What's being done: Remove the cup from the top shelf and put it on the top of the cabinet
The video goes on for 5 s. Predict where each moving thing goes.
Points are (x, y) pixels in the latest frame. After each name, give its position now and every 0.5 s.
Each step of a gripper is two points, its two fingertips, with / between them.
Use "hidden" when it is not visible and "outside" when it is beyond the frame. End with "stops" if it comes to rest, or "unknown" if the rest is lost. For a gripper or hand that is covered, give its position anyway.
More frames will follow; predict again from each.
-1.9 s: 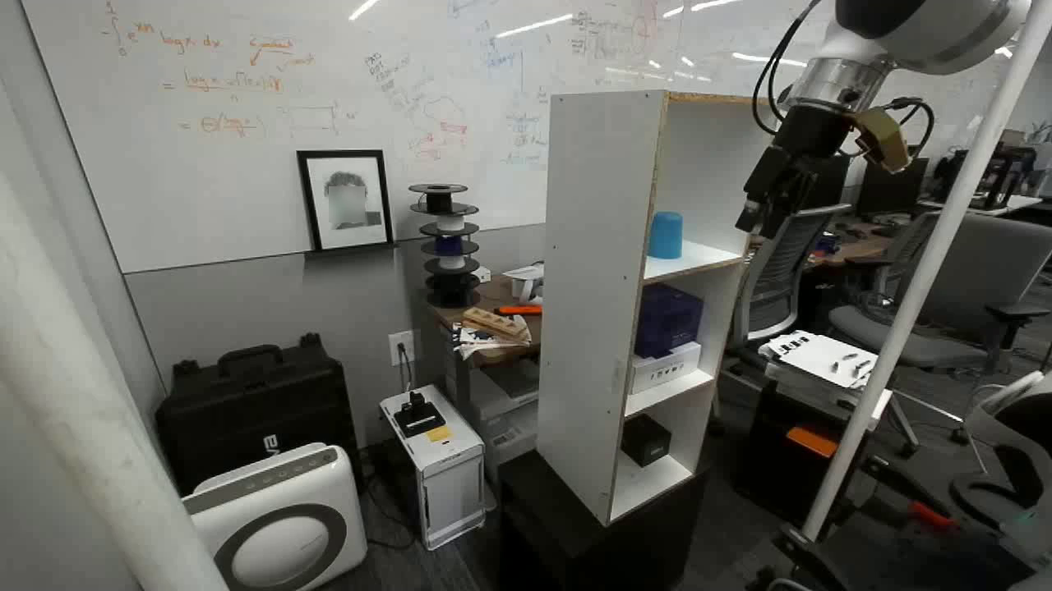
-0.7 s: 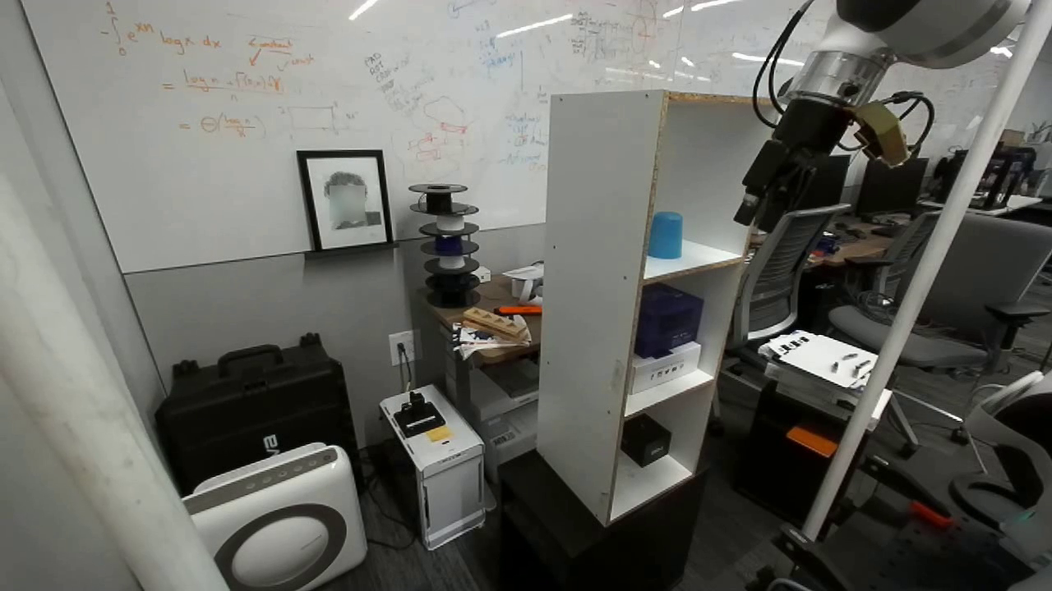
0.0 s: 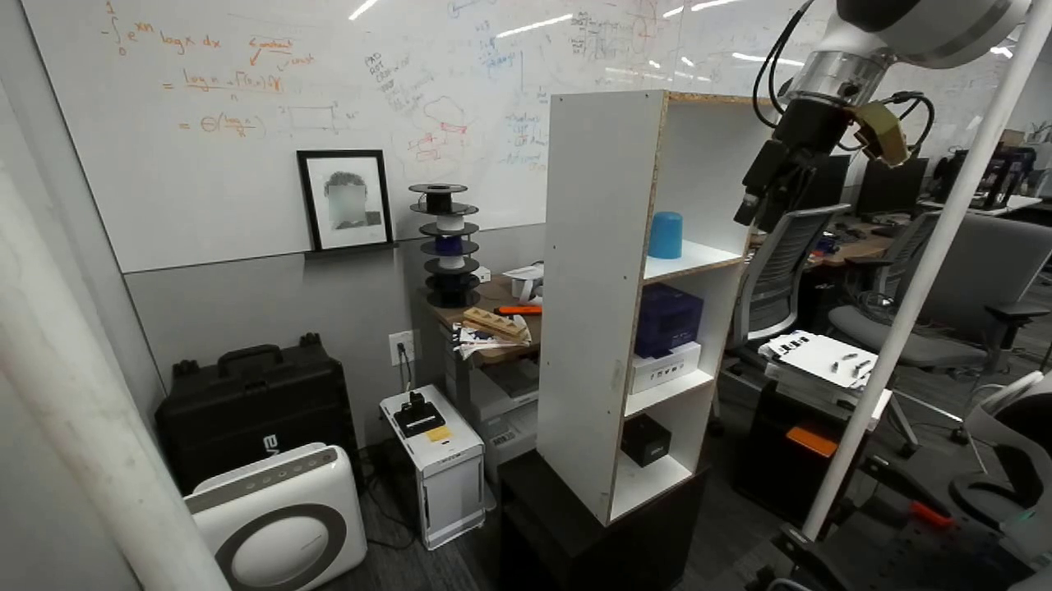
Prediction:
gripper: (764, 232)/(743, 226) (764, 232)/(743, 226) (764, 232)/(743, 226) (767, 229)/(744, 227) (778, 225)/(749, 230) (755, 222)/(722, 229) (712, 213)/(680, 214) (706, 218)/(675, 217) (689, 226)/(659, 225) (676, 228)/(650, 227) (671, 229)/(650, 230)

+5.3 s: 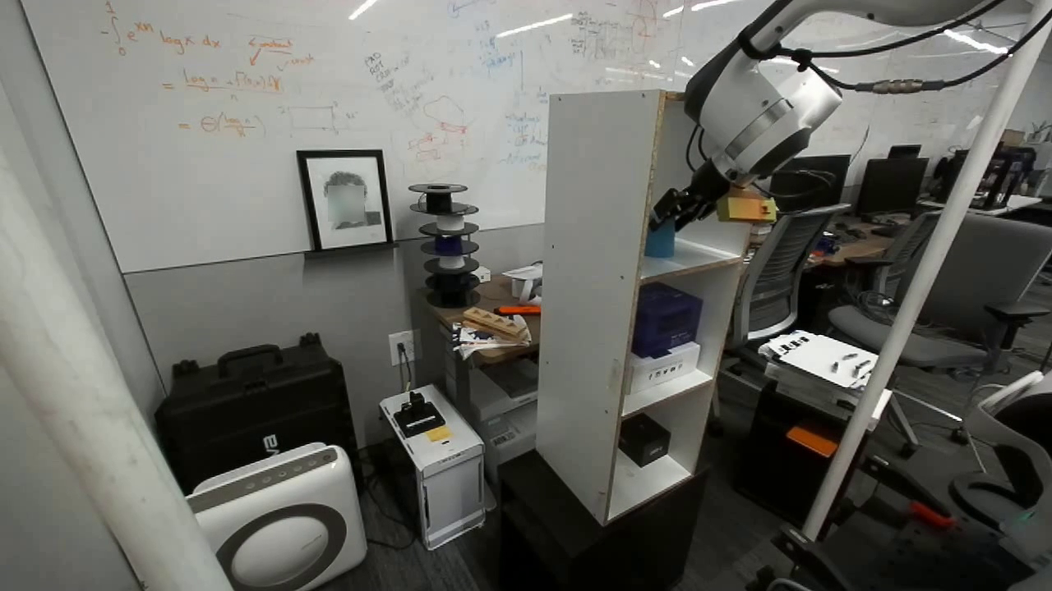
blue plastic cup: (657, 235) (665, 245) (693, 253) (732, 218) (783, 126) (804, 58) (802, 21) (751, 46) (743, 54) (738, 61) (734, 67)
gripper: (673, 231)/(652, 231) (678, 240)/(659, 238) (713, 251)/(692, 249) (752, 219)/(729, 218) (805, 122)/(780, 115) (866, 36)/(841, 22) (829, 21)/(806, 3) (773, 50)/(750, 32) (752, 59)/(729, 42) (758, 63)/(736, 46) (755, 69)/(731, 53)

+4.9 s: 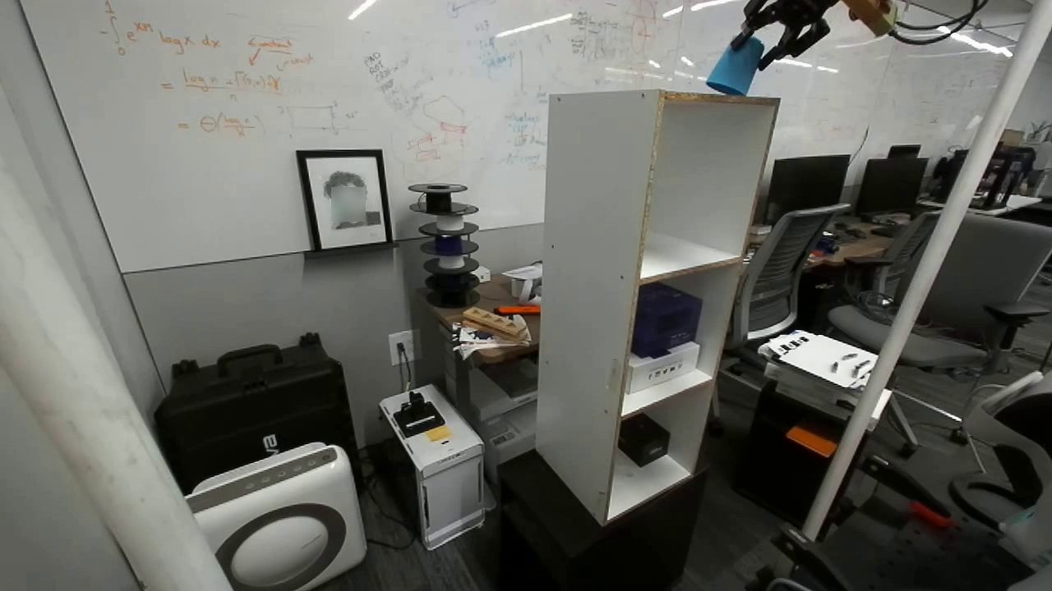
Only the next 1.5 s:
gripper: (759, 69)/(735, 53) (756, 86)/(722, 66) (760, 87)/(724, 66) (793, 82)/(756, 59)

